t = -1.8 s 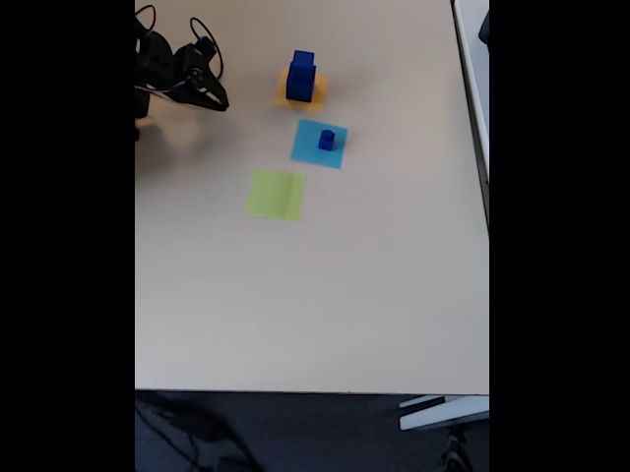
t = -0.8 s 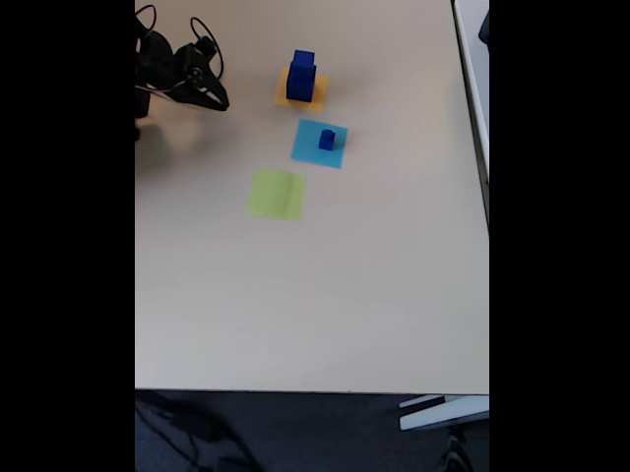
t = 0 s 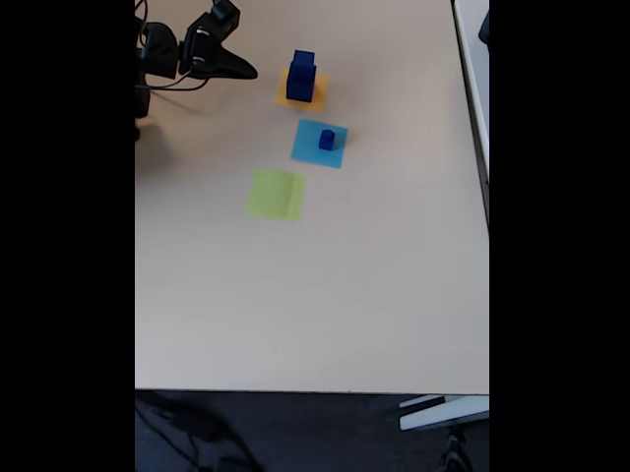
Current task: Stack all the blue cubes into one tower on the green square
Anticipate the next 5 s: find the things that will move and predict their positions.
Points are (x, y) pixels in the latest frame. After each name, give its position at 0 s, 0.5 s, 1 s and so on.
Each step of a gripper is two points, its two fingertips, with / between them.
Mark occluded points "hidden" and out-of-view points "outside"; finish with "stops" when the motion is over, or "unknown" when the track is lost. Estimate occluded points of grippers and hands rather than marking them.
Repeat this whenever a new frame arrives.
gripper: (258, 82)/(258, 82) (262, 69)/(262, 69) (292, 75)/(292, 75) (309, 84)/(309, 84) (323, 98)/(326, 106) (326, 115)/(328, 125) (330, 124)/(332, 134) stops

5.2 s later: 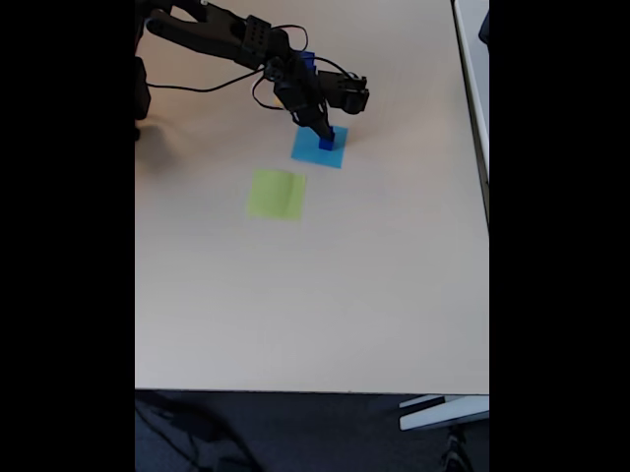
tiny blue cube: (328, 135) (329, 134) (332, 127) (339, 116) (314, 61) (305, 46) (309, 54) (305, 55) stops
gripper: (332, 129)/(332, 135) (331, 132)/(331, 134) (334, 129)/(334, 131) (341, 114)/(341, 117) (316, 62)/(316, 64) (308, 47)/(308, 49) (312, 53)/(312, 55) (308, 54)/(308, 57) (305, 57)/(305, 59) (305, 59)/(304, 63) (308, 50)/(306, 62)

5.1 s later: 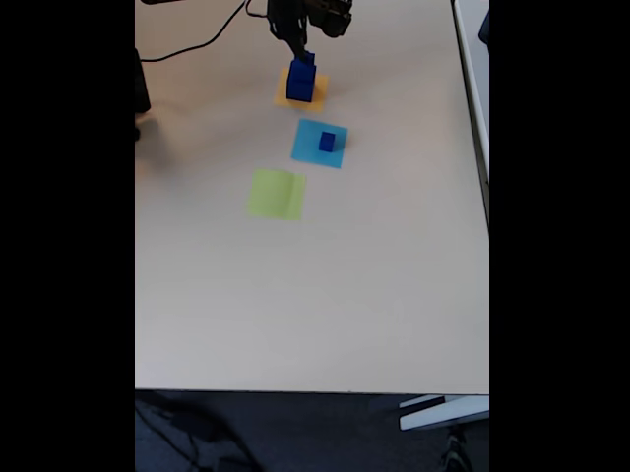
small blue cube: (327, 142) (327, 142) (327, 142) (327, 142) (327, 142) (327, 142) (327, 142) (326, 142) (318, 143) (302, 147) (283, 168)
gripper: (309, 47)/(308, 60) (321, 41)/(322, 62) (350, 56)/(357, 75) (345, 109)/(349, 129) (346, 121)/(348, 141) (339, 123)/(339, 142) (332, 137)/(332, 154) (330, 138)/(330, 147) (321, 139)/(322, 146) (303, 145)/(303, 153) (286, 165)/(286, 173)

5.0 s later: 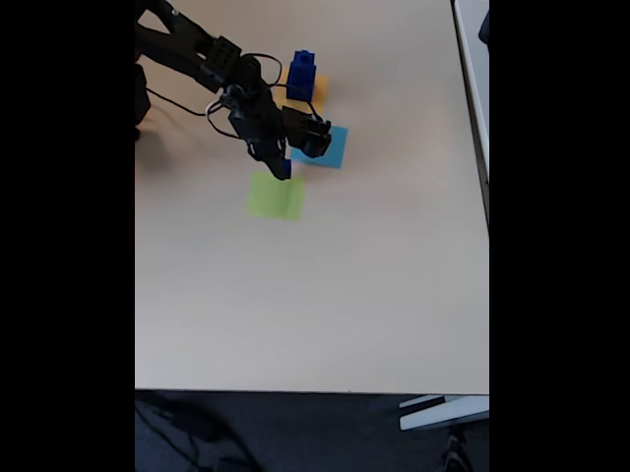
small blue cube: (283, 168) (277, 181) (275, 188) (278, 187) (281, 185) (282, 184) (278, 188) stops
gripper: (286, 165)/(286, 173) (280, 178)/(279, 186) (278, 185)/(276, 193) (282, 183)/(280, 191) (282, 181)/(279, 188) (285, 182)/(283, 189) (283, 182)/(279, 193) (286, 182)/(278, 210) (320, 151)/(318, 180) (324, 76)/(321, 105) (318, 39)/(312, 68)

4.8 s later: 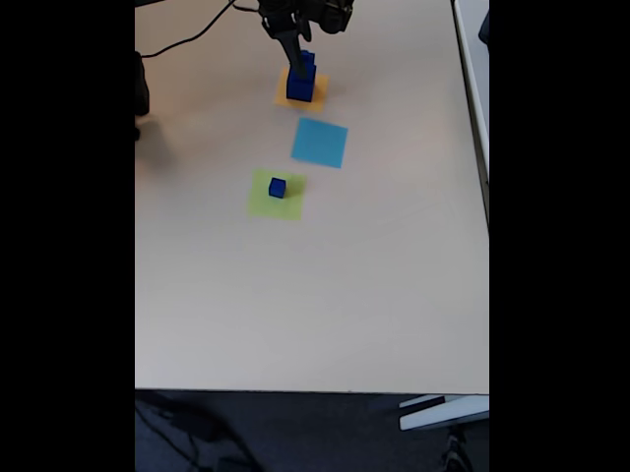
gripper: (313, 45)/(307, 75) (323, 28)/(319, 57) (315, 24)/(309, 49) (322, 38)/(318, 63) (318, 44)/(314, 65) (314, 45)/(312, 65) (313, 46)/(311, 61) (309, 51)/(308, 65) (308, 52)/(308, 61) stops

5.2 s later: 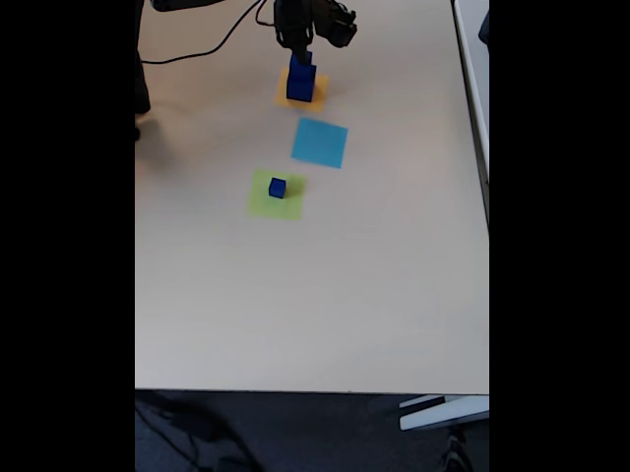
tiny blue cube: (302, 57) (300, 59) hidden hidden hidden hidden (279, 183) stops
gripper: (307, 58)/(307, 61) (304, 60)/(304, 62) (313, 73)/(313, 75) (306, 117)/(306, 119) (301, 156)/(301, 158) (290, 177)/(290, 180) (286, 181)/(285, 183) stops

